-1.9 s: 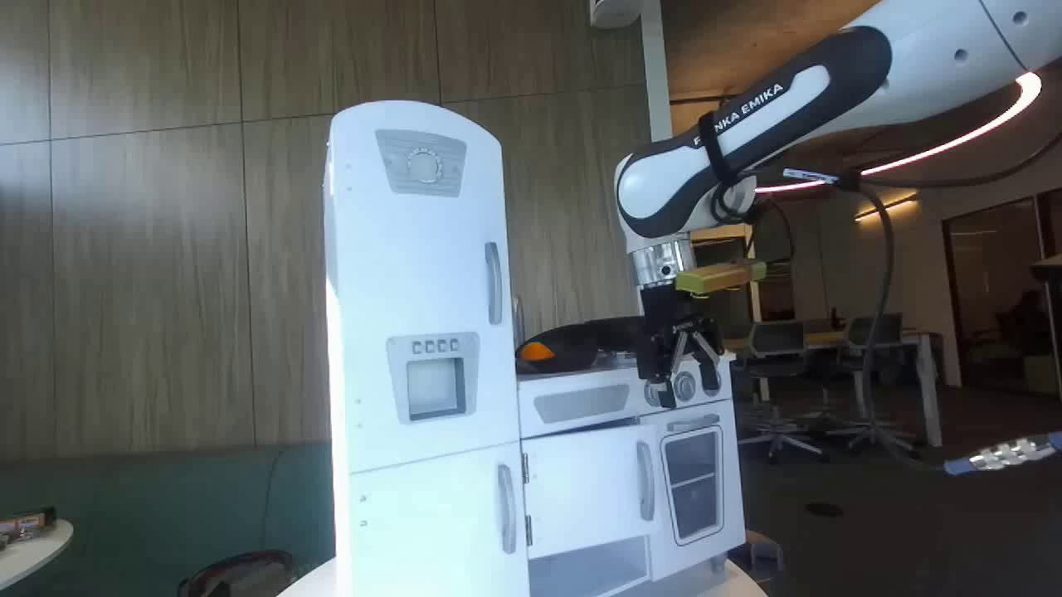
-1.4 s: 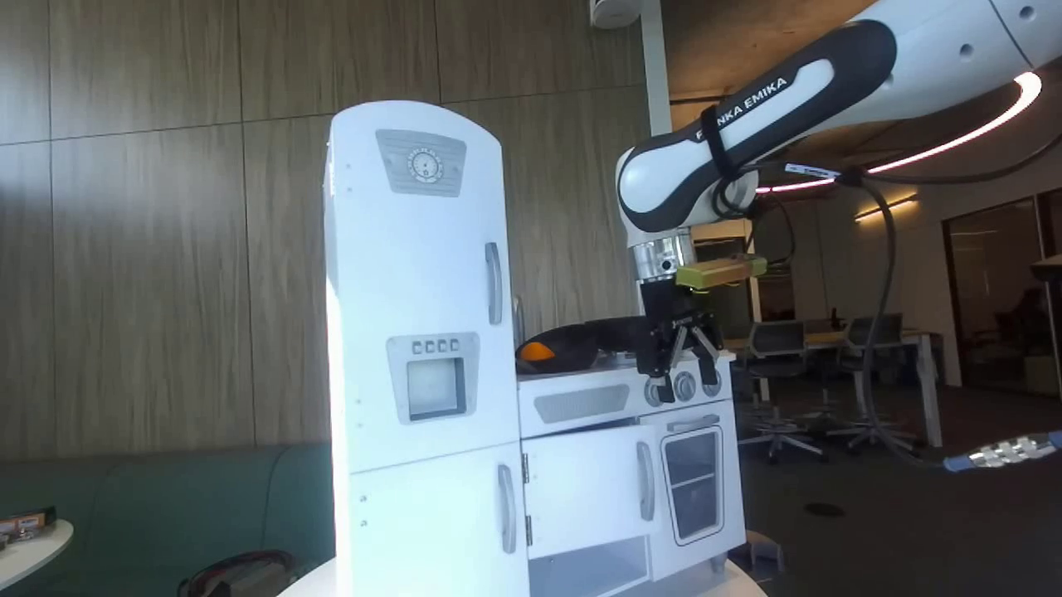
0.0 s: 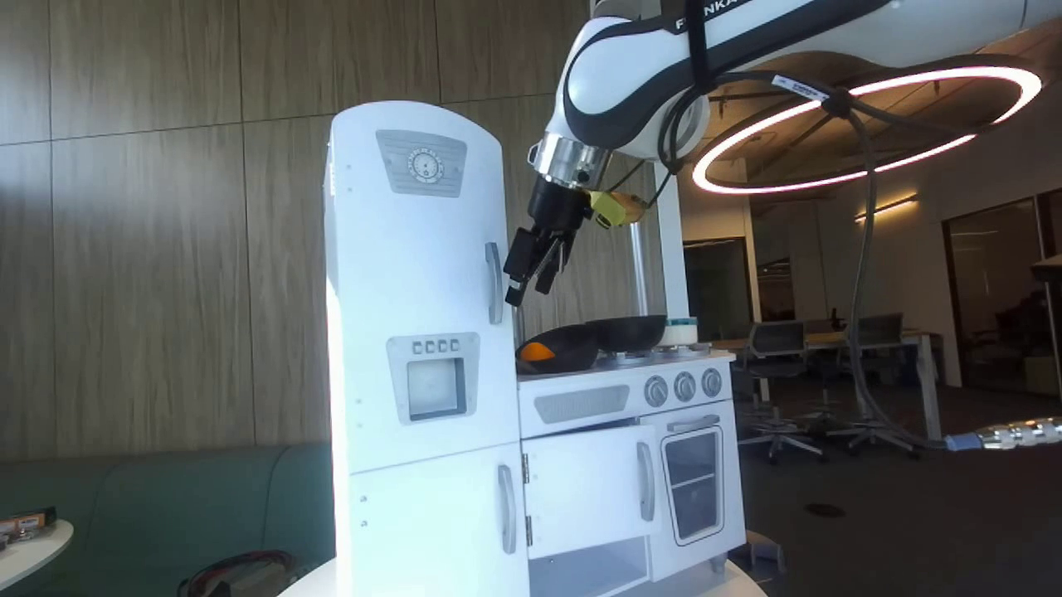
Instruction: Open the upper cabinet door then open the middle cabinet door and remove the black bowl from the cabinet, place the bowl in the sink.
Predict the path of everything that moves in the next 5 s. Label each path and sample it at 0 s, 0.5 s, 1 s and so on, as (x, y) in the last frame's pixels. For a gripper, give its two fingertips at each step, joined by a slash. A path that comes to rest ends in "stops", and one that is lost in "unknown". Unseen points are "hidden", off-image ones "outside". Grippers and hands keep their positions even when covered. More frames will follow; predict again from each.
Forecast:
gripper: (542, 292)/(516, 304) (505, 277)/(478, 292) (512, 286)/(487, 305) (509, 286)/(485, 307) (507, 287)/(484, 305) (568, 297)/(548, 311) (615, 277)/(586, 293) (581, 271)/(545, 286) (555, 271)/(515, 278) (549, 278)/(507, 280) (517, 302)/(480, 304)

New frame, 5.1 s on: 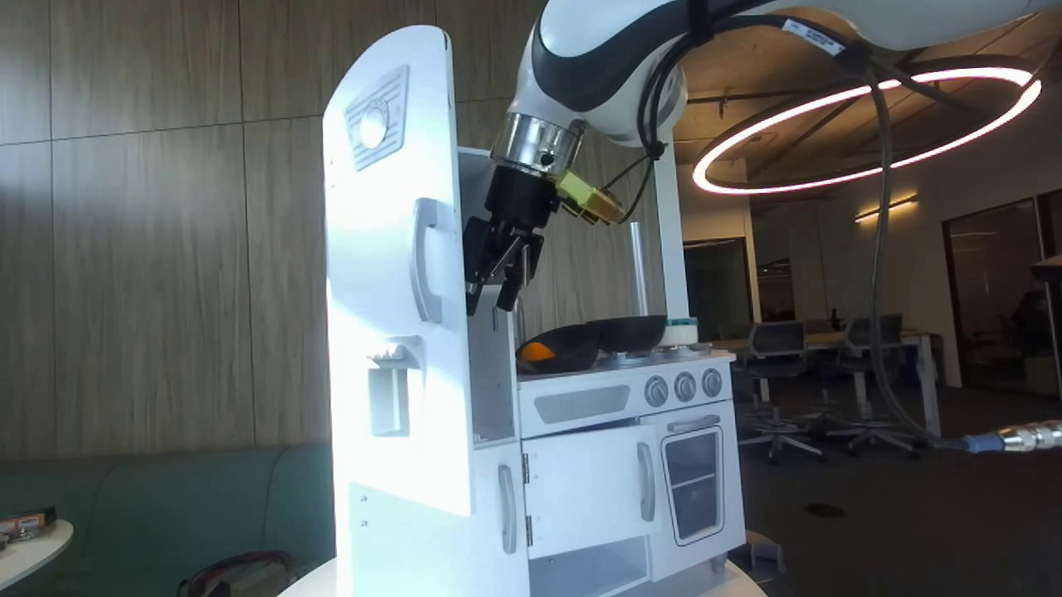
white arched cabinet door: (402, 277) (363, 273) (339, 271) (340, 270) (352, 271) (364, 272) (380, 274) (396, 275) (410, 277) (418, 277) (424, 278)
gripper: (504, 309)/(468, 314) (471, 312)/(439, 320) (499, 305)/(472, 314) (509, 320)/(483, 326) (600, 364)/(580, 364) (652, 431)/(632, 439) (653, 423)/(636, 446) (661, 414)/(643, 442) (656, 425)/(639, 454) (657, 450)/(642, 477) (661, 427)/(650, 459)

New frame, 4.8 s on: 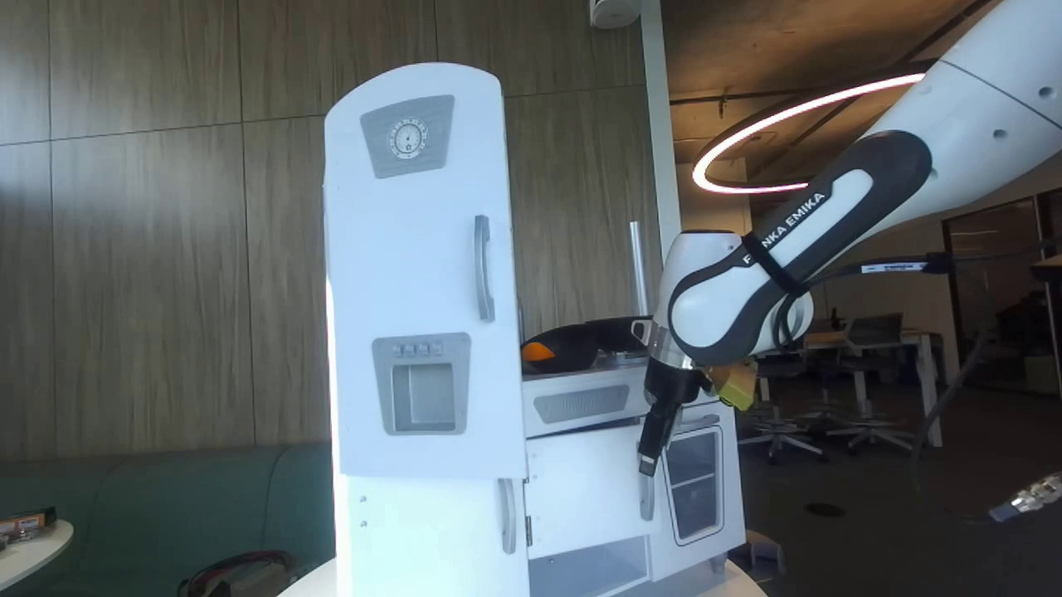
small white rectangular cabinet door: (591, 489) (591, 489) (591, 489) (591, 489) (591, 489) (591, 489) (591, 489) (592, 491) (603, 498) (592, 514) (571, 530)
gripper: (661, 444)/(648, 473) (664, 414)/(654, 448) (663, 417)/(653, 451) (660, 425)/(651, 460) (660, 424)/(651, 460) (661, 407)/(652, 441) (638, 412)/(629, 444) (635, 430)/(625, 461) (635, 439)/(627, 469) (627, 460)/(623, 491) (585, 481)/(587, 520)

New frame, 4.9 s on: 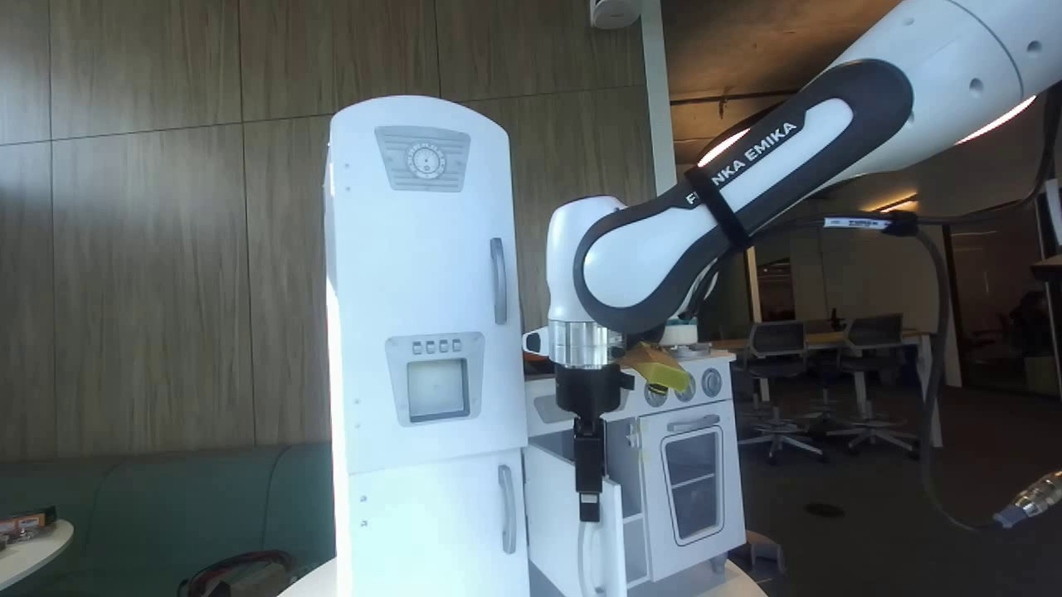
small white rectangular cabinet door: (576, 529) (543, 534) (526, 535) stops
gripper: (591, 479)/(592, 517) (556, 482)/(557, 523) (518, 404)/(506, 432) (596, 384)/(578, 402) (655, 440)/(623, 454) (660, 450)/(623, 463) (652, 492)/(606, 492) (648, 505)/(596, 489) (646, 497)/(598, 472) (611, 491)/(568, 458) (620, 504)/(580, 468)

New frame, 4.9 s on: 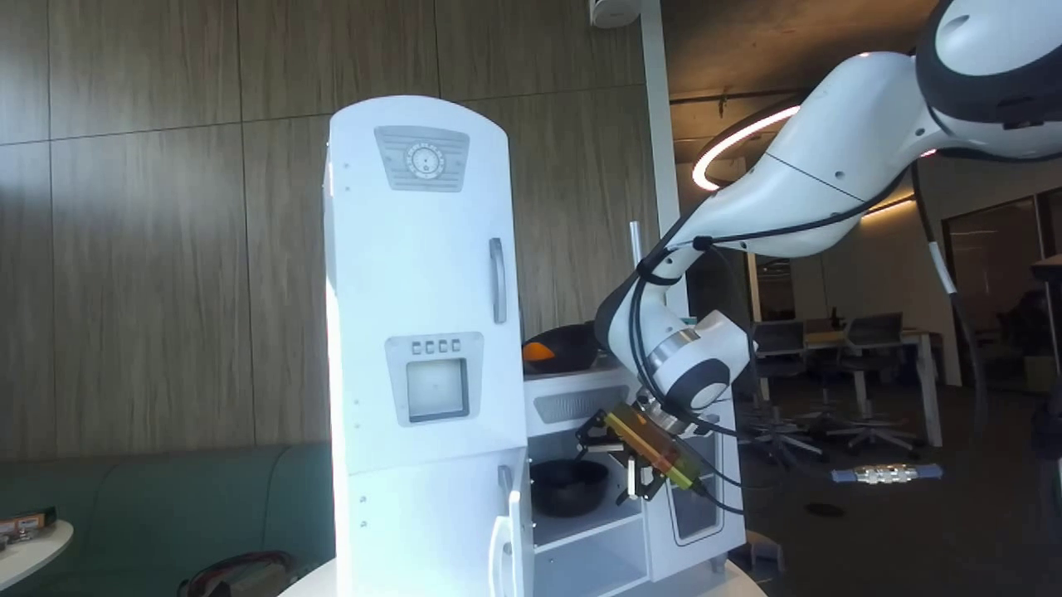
black bowl: (569, 488) (569, 488) (568, 488) (568, 487) (573, 483) (575, 501) (597, 529) (651, 574) (703, 594) (718, 570) (722, 531)
gripper: (618, 501)/(577, 465) (623, 510)/(583, 474) (632, 516)/(592, 481) (624, 521)/(587, 488) (616, 529)/(599, 515) (615, 532)/(612, 530) (638, 556)/(634, 554) (704, 595)/(700, 595) outside (777, 564)/(773, 565) (786, 529)/(781, 530)

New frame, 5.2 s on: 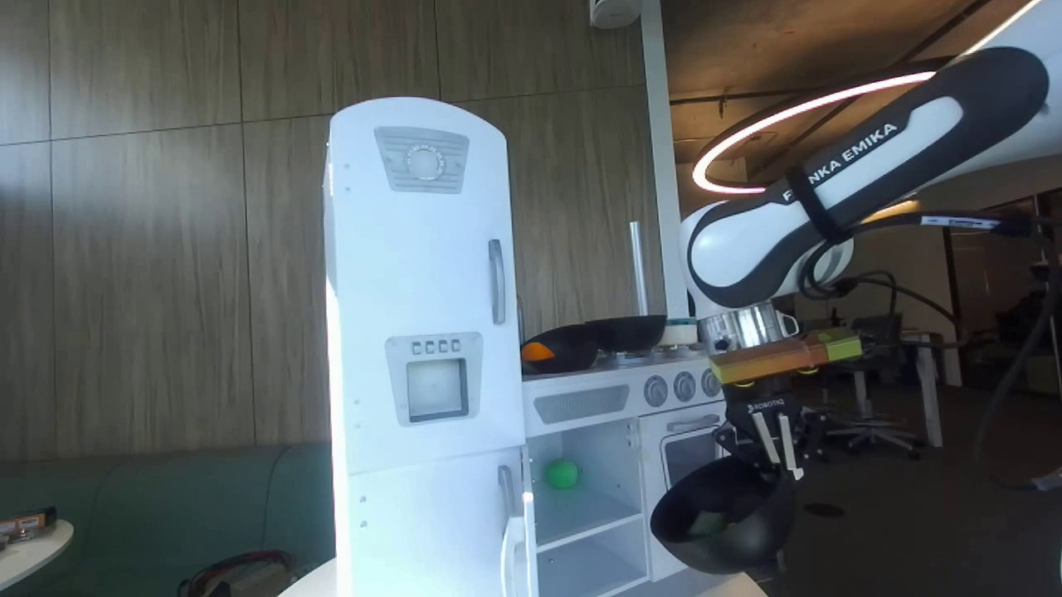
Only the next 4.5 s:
black bowl: (724, 516) (696, 415) (625, 318) (569, 297) (558, 298) (555, 309) (552, 321) (550, 325) stops
gripper: (794, 500)/(789, 501) (777, 407)/(772, 408) (698, 306)/(693, 306) (621, 286)/(617, 286) (615, 297)/(612, 297) (596, 303)/(593, 303) (587, 321)/(585, 321) (588, 322)/(571, 321) (599, 313)/(561, 309) (604, 303)/(562, 301)

